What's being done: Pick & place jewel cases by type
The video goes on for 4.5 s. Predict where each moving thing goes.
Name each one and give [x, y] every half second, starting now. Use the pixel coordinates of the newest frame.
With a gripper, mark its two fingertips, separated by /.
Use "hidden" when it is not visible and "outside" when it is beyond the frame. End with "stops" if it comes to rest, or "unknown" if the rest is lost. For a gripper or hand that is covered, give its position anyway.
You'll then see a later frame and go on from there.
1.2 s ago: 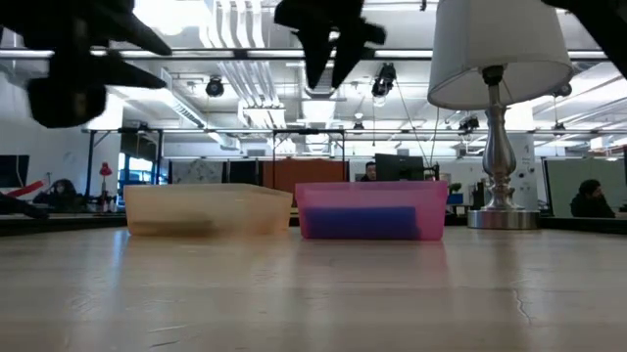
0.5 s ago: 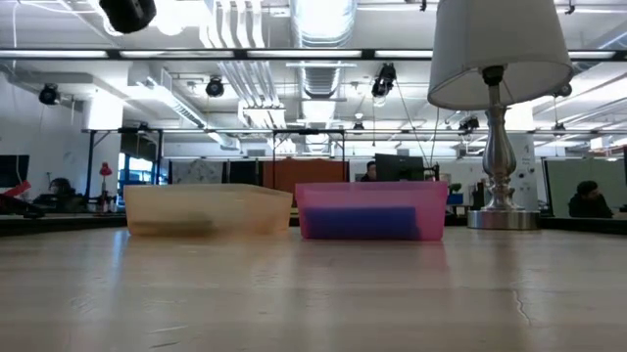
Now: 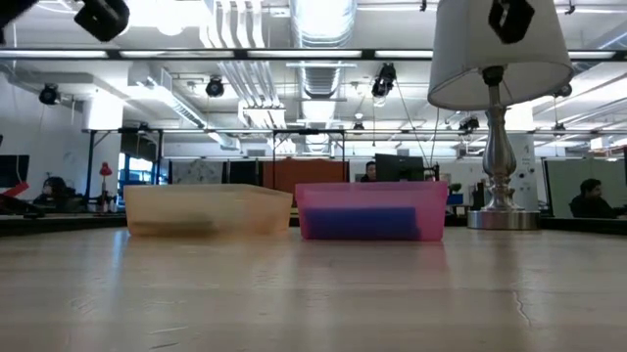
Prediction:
robot's left gripper: outside [115, 3]/outside [116, 19]/outside [152, 64]/[142, 43] [145, 81]/[131, 69] [161, 99]/[152, 90] stops
robot's right gripper: outside [488, 39]/[480, 58] [501, 112]/[495, 126] [501, 116]/[495, 129] [501, 116]/[495, 129] [501, 116]/[495, 129] [505, 116]/[498, 129] [553, 44]/[529, 58] [562, 42]/[536, 54] [561, 44]/[536, 56]

